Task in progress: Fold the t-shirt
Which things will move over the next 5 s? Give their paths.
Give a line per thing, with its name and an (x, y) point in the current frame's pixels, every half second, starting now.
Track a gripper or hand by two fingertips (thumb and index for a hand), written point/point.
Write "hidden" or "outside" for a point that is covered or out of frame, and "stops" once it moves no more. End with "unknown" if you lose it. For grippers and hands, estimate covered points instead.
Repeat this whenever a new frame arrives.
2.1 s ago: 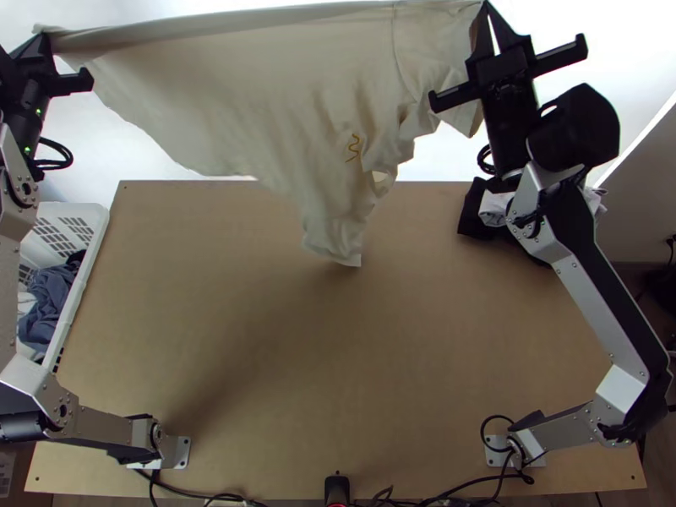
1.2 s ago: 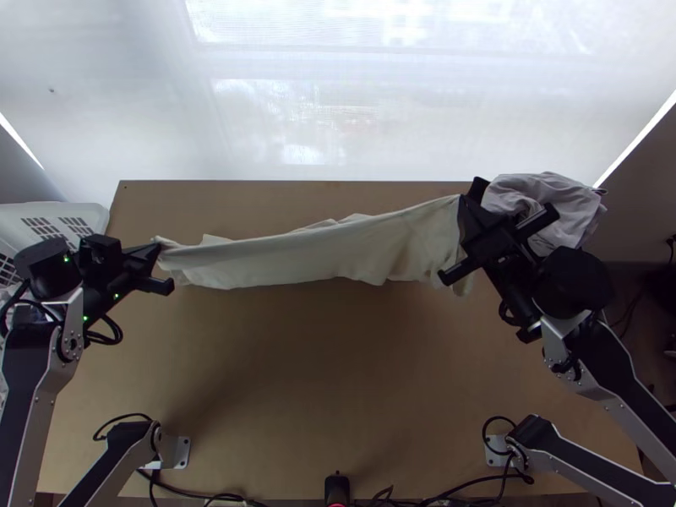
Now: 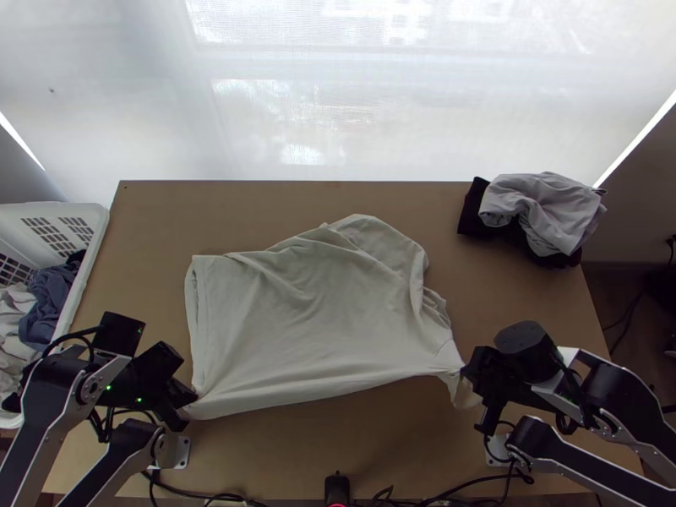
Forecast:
cream t-shirt: (319, 317) (320, 311) (317, 298) (315, 277) (312, 253) (319, 256) (329, 265) (333, 301) (333, 322) (324, 312) (320, 295)
robot's left gripper: (196, 400)/(196, 400) (191, 372)/(191, 372) (187, 335)/(187, 335) (184, 314)/(184, 314) (157, 237)/(157, 237) (101, 185)/(101, 185) outside outside (129, 261)/(129, 261) (169, 237)/(169, 237) (186, 207)/(186, 207)
robot's right gripper: (460, 370)/(460, 370) (448, 366)/(448, 366) (429, 322)/(429, 322) (425, 291)/(425, 291) (438, 216)/(438, 216) (500, 164)/(500, 164) (606, 181)/(606, 181) (670, 196)/(670, 196) (520, 228)/(520, 228) (456, 212)/(456, 212) (433, 174)/(433, 174)

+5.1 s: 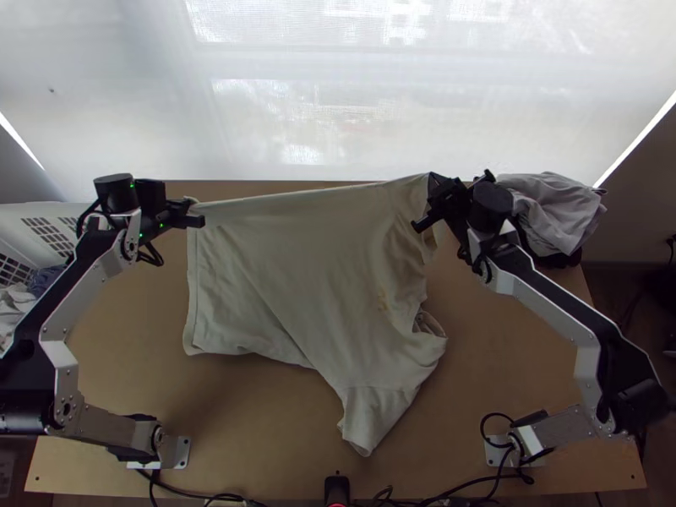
cream t-shirt: (320, 292) (315, 284) (314, 287) (314, 289) (314, 289) (314, 289) (314, 289) (314, 289) (314, 288) (313, 282) (312, 275)
hand on the right: outside outside outside outside outside outside outside outside (390, 505)/(396, 501) (382, 504)/(398, 486) (378, 502)/(401, 482)
robot's left gripper: (188, 202)/(188, 202) (199, 199)/(199, 199) (204, 204)/(208, 204) (197, 206)/(215, 208) (199, 213)/(216, 213) (200, 216)/(216, 216) (196, 214)/(214, 216) (208, 220)/(209, 220) (208, 211)/(208, 211) (204, 183)/(204, 183) (207, 171)/(207, 171)
robot's right gripper: (429, 170)/(429, 170) (416, 164)/(416, 164) (399, 171)/(399, 171) (387, 179)/(387, 179) (383, 181)/(383, 181) (384, 179)/(384, 179) (384, 178)/(384, 178) (384, 176)/(384, 176) (386, 175)/(386, 175) (389, 164)/(389, 164) (392, 162)/(392, 162)

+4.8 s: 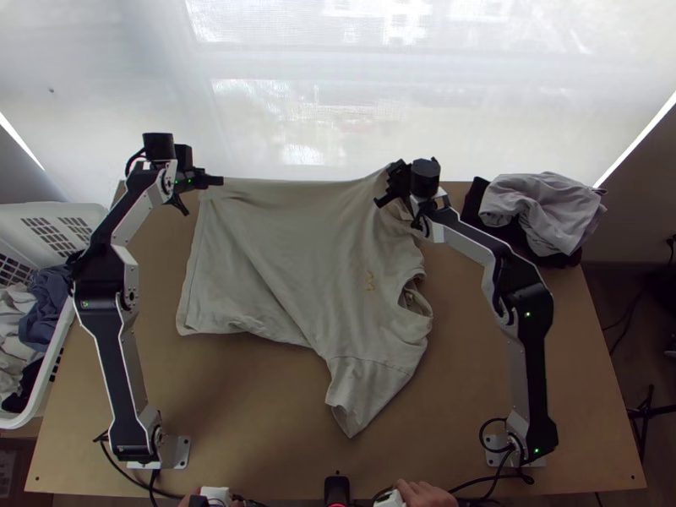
cream t-shirt: (313, 278) (311, 270) (311, 276) (311, 283) (311, 290) stops
robot's left gripper: (204, 174)/(204, 174) (205, 162)/(205, 162) (199, 172)/(199, 172) (198, 192)/(198, 192) (198, 214)/(198, 214) (201, 232)/(201, 232) (200, 240)/(200, 240) (193, 244)/(194, 244) (187, 281)/(205, 283) (169, 315)/(190, 316) (178, 318)/(193, 319)
robot's right gripper: (392, 161)/(392, 161) (394, 161)/(394, 161) (394, 167)/(394, 167) (391, 191)/(391, 191) (387, 217)/(387, 217) (390, 241)/(390, 241) (393, 250)/(393, 250) (395, 251)/(397, 250) (389, 261)/(417, 240) (397, 269)/(427, 246) (399, 278)/(429, 252)

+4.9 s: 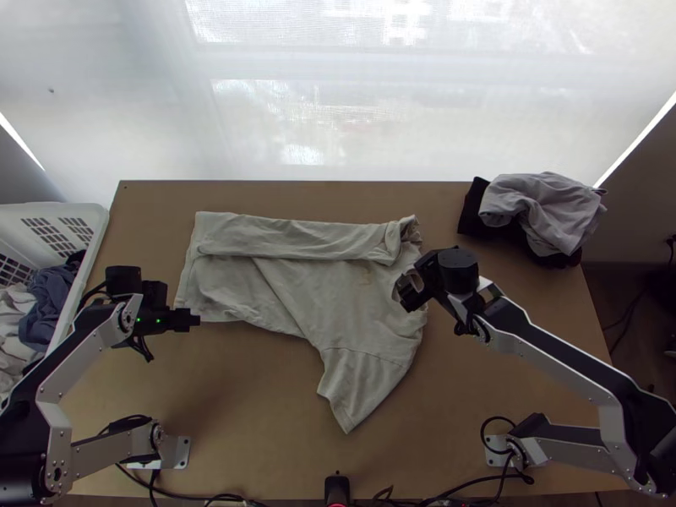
cream t-shirt: (311, 295) (311, 295) (311, 295) (311, 293) (311, 289) (309, 280) (309, 269) (310, 258) (311, 249) (312, 244) (313, 242)
robot's left gripper: (175, 319)/(192, 320) (187, 312)/(187, 312) (189, 306)/(189, 306) (191, 307)/(191, 307) (191, 306)/(191, 306) (184, 288)/(184, 288) (174, 256)/(174, 256) (177, 225)/(177, 225) (184, 221)/(184, 221) (189, 220)/(189, 220) (192, 220)/(192, 220)
robot's right gripper: (399, 274)/(430, 249) (376, 327)/(396, 291) (344, 400)/(347, 357) (340, 423)/(338, 390) (339, 378)/(340, 378) (366, 308)/(366, 307) (389, 258)/(389, 258) (399, 223)/(399, 223) (400, 200)/(400, 200) (394, 180)/(394, 180) (399, 183)/(399, 182)

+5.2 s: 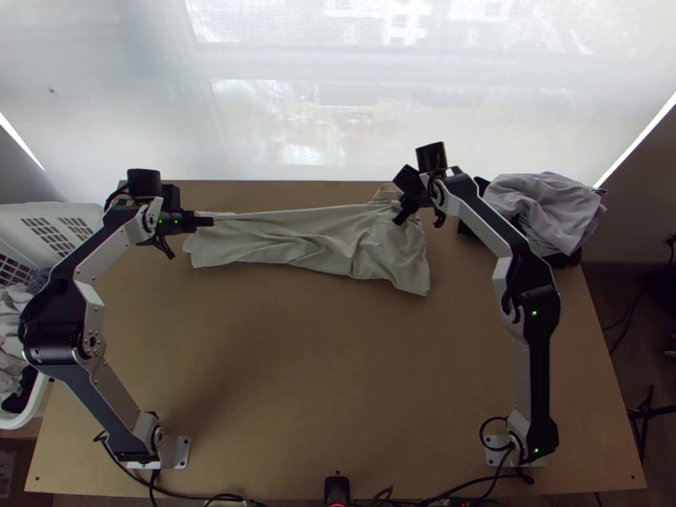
cream t-shirt: (314, 241) (314, 241) (312, 243) (312, 246) (312, 247) (312, 247) (312, 247) (313, 247) (315, 245) (323, 241) (338, 238)
robot's left gripper: (195, 221)/(195, 221) (200, 226)/(200, 226) (202, 227)/(202, 227) (205, 226)/(205, 226) (189, 235)/(219, 236) (183, 234)/(215, 234) (185, 243)/(216, 243) (206, 246)/(219, 246) (218, 233)/(218, 232) (241, 206)/(242, 206) (284, 205)/(285, 206)
robot's right gripper: (403, 194)/(404, 194) (403, 192)/(403, 191) (405, 200)/(406, 200) (408, 251)/(409, 248) (401, 269)/(426, 242) (380, 273)/(403, 243) (373, 274)/(395, 245) (373, 274)/(394, 247) (378, 277)/(399, 251) (380, 277)/(402, 252) (395, 263)/(421, 237)

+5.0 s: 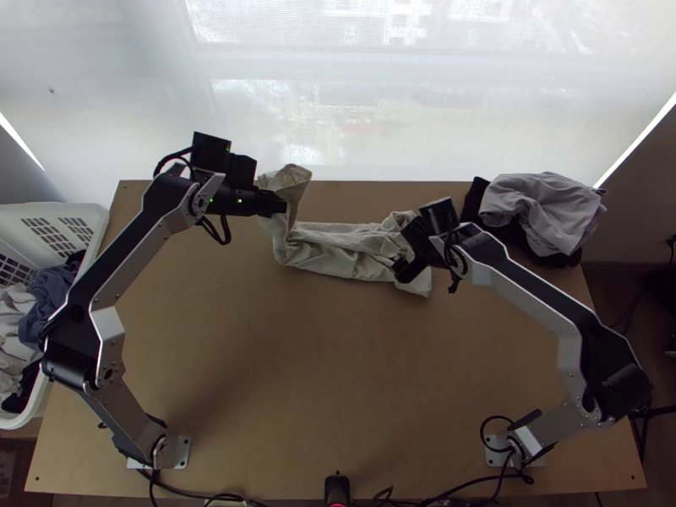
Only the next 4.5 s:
cream t-shirt: (338, 238) (360, 241) (366, 244) (369, 246) (369, 248) (370, 250) (372, 251) (374, 252) (377, 252) (381, 252)
robot's left gripper: (284, 205)/(285, 206) (336, 213)/(336, 213) (365, 226)/(366, 226) (392, 231)/(393, 231) (386, 246)/(409, 258) (318, 231)/(343, 241) (303, 254)/(328, 265) (302, 255)/(326, 267) (307, 252)/(331, 266) (316, 239)/(340, 253)
robot's right gripper: (395, 263)/(421, 237) (430, 263)/(463, 241) (445, 279)/(479, 257) (450, 289)/(485, 269) (451, 293)/(485, 273) (415, 262)/(447, 238) (345, 251)/(370, 226) (378, 246)/(405, 226) (402, 253)/(432, 236) (386, 258)/(415, 237)

